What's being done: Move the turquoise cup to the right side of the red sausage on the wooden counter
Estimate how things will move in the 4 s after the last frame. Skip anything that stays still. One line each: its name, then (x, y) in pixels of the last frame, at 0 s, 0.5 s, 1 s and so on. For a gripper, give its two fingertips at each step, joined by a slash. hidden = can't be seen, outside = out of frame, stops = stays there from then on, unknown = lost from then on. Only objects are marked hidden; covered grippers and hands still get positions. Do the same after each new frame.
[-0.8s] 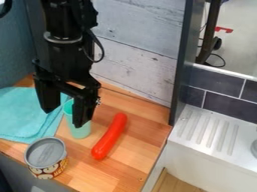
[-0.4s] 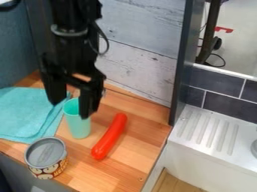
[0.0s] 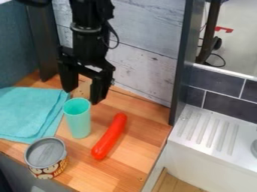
turquoise cup: (78, 118) (78, 118) (77, 119) (75, 120) (76, 115) (114, 105) (137, 103) (137, 110) (138, 117)
black robot gripper: (70, 91)/(95, 103) (71, 103)/(93, 114) (73, 110)/(89, 119) (75, 116)/(86, 123) (78, 114)/(84, 118) (115, 106)/(120, 110) (138, 105)/(143, 109) (138, 114)/(145, 119) (138, 123)/(148, 129)

